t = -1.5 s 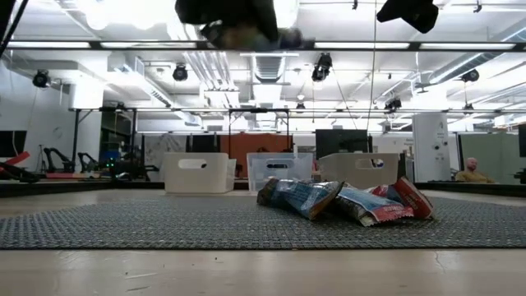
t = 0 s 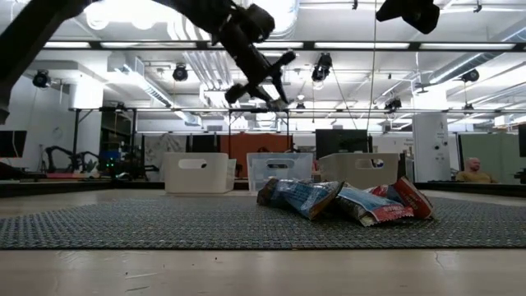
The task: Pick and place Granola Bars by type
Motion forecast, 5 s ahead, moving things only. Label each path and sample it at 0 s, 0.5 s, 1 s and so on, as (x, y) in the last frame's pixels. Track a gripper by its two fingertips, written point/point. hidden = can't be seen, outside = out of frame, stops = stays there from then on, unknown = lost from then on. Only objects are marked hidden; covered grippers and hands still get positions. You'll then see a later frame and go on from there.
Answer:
blue and brown granola bar: (276, 105) (276, 129) (277, 152) (277, 170) (278, 177) stops
robot's left gripper: (280, 106)/(286, 102) (281, 144)/(288, 141) (278, 145)/(286, 141) (269, 131)/(280, 125) (272, 46)/(279, 37) outside outside outside (290, 2)/(290, 2) (287, 10)/(287, 10) (258, 7)/(258, 7)
robot's right gripper: (377, 19)/(377, 19) (377, 20)/(377, 20) (377, 21)/(377, 21) (378, 21)/(378, 21) (380, 32)/(380, 32) (381, 36)/(381, 36) (382, 34)/(382, 34) (377, 28)/(377, 28) (377, 27)/(377, 28) (377, 27)/(377, 27) (344, 26)/(344, 26)

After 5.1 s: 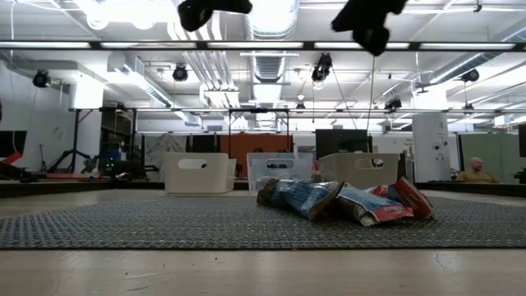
blue and brown granola bar: (288, 193) (288, 193) (288, 193) (288, 193) (288, 193) (288, 194) (293, 194) (299, 192) (291, 166) (275, 98) (288, 55)
robot's left gripper: (250, 8)/(250, 8) (218, 10)/(218, 10) (207, 11)/(207, 11) (186, 4)/(186, 4) (183, 1)/(183, 1) (185, 4)/(185, 4) stops
robot's right gripper: (333, 29)/(333, 29) (303, 66)/(302, 71) (293, 117)/(284, 122) (294, 133)/(283, 134) (305, 159)/(291, 158) (300, 187)/(285, 182) (300, 199)/(286, 195) (308, 193)/(305, 193) (306, 182)/(304, 182) (277, 97)/(277, 97) (291, 42)/(292, 43)

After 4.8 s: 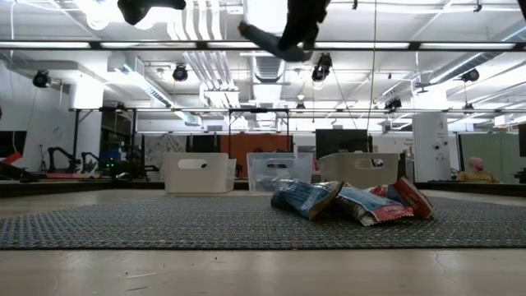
blue and brown granola bar: (275, 43) (308, 73) (341, 103) (361, 129) (362, 142) hidden hidden hidden hidden hidden hidden
robot's right gripper: (281, 51)/(281, 52) (312, 63)/(313, 64) (346, 104)/(347, 105) (351, 131)/(353, 132) (363, 146)/(365, 147) (359, 148)/(370, 150) (330, 113)/(337, 117) (327, 93)/(327, 94) (310, 63)/(310, 63) outside outside

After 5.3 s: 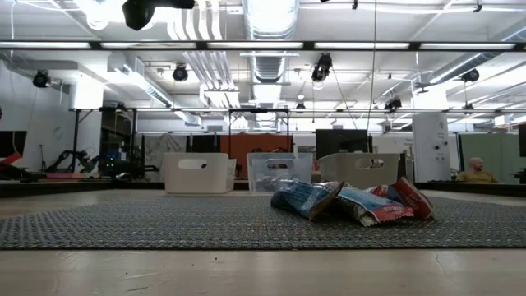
robot's left gripper: (194, 4)/(194, 4) outside outside outside outside outside outside (203, 8)/(203, 8) (203, 8)/(203, 8) (202, 6)/(202, 6) outside
robot's right gripper: outside outside outside outside outside outside outside (336, 74)/(340, 81) (358, 90)/(373, 102) (363, 82)/(379, 95) (371, 46)/(381, 62)

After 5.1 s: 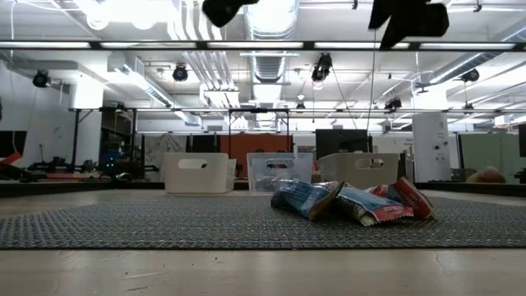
blue and brown granola bar: (307, 198) (307, 198) (307, 198) (309, 198) (311, 198) (310, 198) (305, 197) (308, 189) (317, 166) (300, 145) (269, 136)
robot's left gripper: outside (288, 41)/(274, 34) (294, 117)/(271, 119) (295, 169)/(269, 176) (306, 182)/(283, 192) (301, 197)/(278, 206) (300, 198)/(278, 207) (292, 202)/(282, 205) (304, 176)/(300, 178) (281, 157)/(278, 158) (250, 145)/(247, 145)
robot's right gripper: (374, 32)/(382, 49) outside/(386, 6) outside/(385, 10) outside/(386, 11) outside/(386, 11) outside/(388, 17) (382, 8)/(389, 26) stops

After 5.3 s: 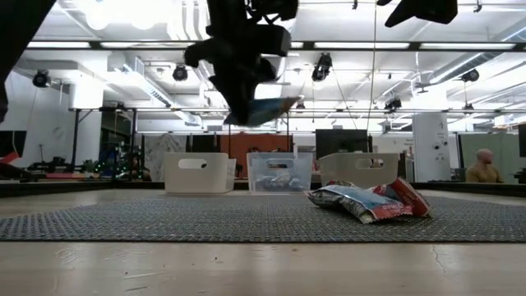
blue and brown granola bar: (259, 111) (222, 119) (206, 127) (202, 146) hidden hidden hidden hidden hidden hidden hidden
robot's left gripper: (245, 122)/(243, 122) (213, 123)/(214, 123) (200, 130)/(203, 129) (193, 148)/(196, 147) (186, 158)/(194, 157) (210, 135)/(216, 132) (209, 134)/(216, 132) (201, 137)/(208, 136) (199, 156)/(206, 156) (196, 169)/(203, 170) (194, 176)/(201, 177)
robot's right gripper: (380, 8)/(386, 25) (378, 5)/(384, 23) (375, 5)/(381, 23) (373, 5)/(378, 22) (372, 4)/(378, 21) outside/(373, 17) stops

